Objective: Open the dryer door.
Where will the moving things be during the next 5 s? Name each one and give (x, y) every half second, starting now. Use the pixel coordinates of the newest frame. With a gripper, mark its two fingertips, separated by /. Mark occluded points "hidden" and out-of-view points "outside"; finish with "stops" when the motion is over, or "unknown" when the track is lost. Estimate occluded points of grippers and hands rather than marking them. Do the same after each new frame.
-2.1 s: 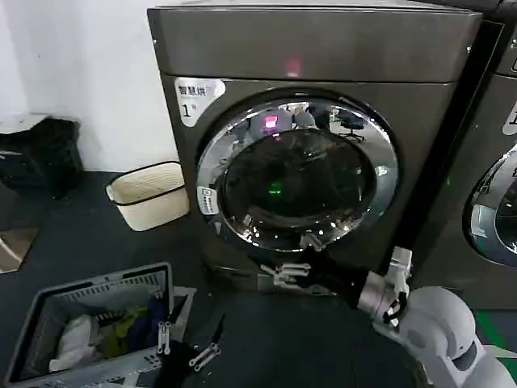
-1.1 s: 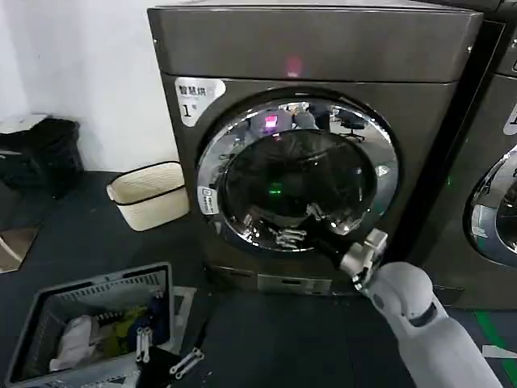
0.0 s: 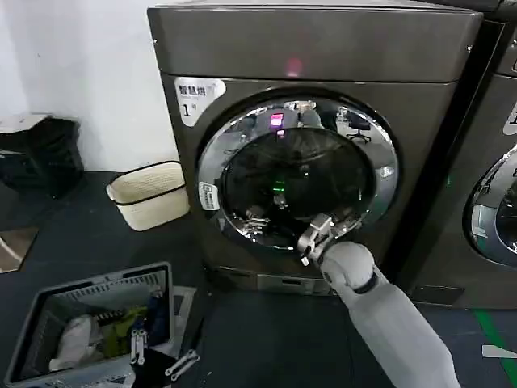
round glass dryer door with chrome rim: (298, 171) (298, 171) (298, 171) (297, 173) (296, 178) (295, 187) (296, 198) (300, 208) (302, 214) (313, 214) (323, 217)
left gripper: (161, 304)/(203, 320) (161, 303)/(204, 318) (159, 302)/(202, 317) (153, 297)/(196, 314) (147, 292)/(187, 306) (132, 279)/(169, 294) (122, 264)/(158, 280) (140, 254)/(174, 274) (172, 248)/(202, 274) (209, 245)/(235, 279) (221, 244)/(245, 280)
right gripper: (232, 210)/(266, 191) (220, 210)/(254, 190) (203, 207)/(238, 188) (194, 214)/(227, 191) (190, 227)/(220, 198) (197, 248)/(223, 215) (209, 274)/(228, 235) (230, 291)/(242, 245) (267, 292)/(277, 246) (334, 271)/(352, 238) (402, 266)/(436, 244)

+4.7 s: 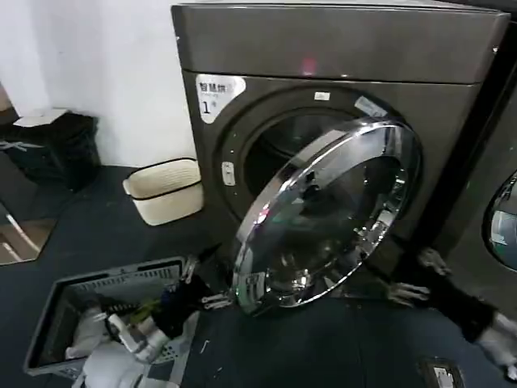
round glass dryer door with chrome rim: (323, 213) (323, 219) (320, 231) (345, 247) (369, 263) (401, 266) (435, 267) (461, 266) (476, 262) (488, 259) (489, 259)
left gripper: (221, 243)/(246, 279) (221, 244)/(245, 281) (213, 251)/(240, 290) (235, 264)/(260, 306) (256, 276)/(280, 321) (315, 295)/(333, 342) (384, 314)/(395, 365) (441, 336)/(445, 380) (481, 360)/(478, 384) (513, 380)/(505, 386) outside
right gripper: (364, 263)/(392, 235) (428, 268)/(466, 251) (439, 264)/(480, 254) outside outside outside outside outside outside outside outside

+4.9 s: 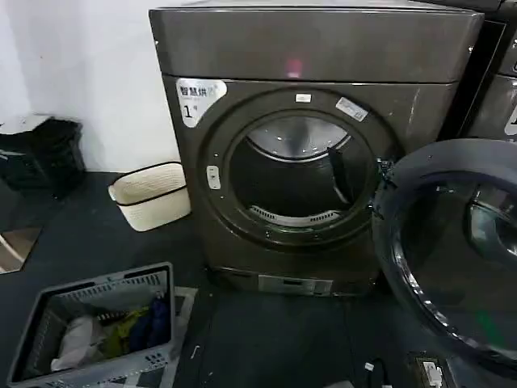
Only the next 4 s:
left gripper: outside (515, 356)/(515, 386) (395, 305)/(410, 343) (277, 257)/(300, 291) (178, 253)/(210, 269) (110, 279)/(146, 288) (86, 309)/(124, 311) (78, 320)/(116, 316) (76, 322)/(114, 315)

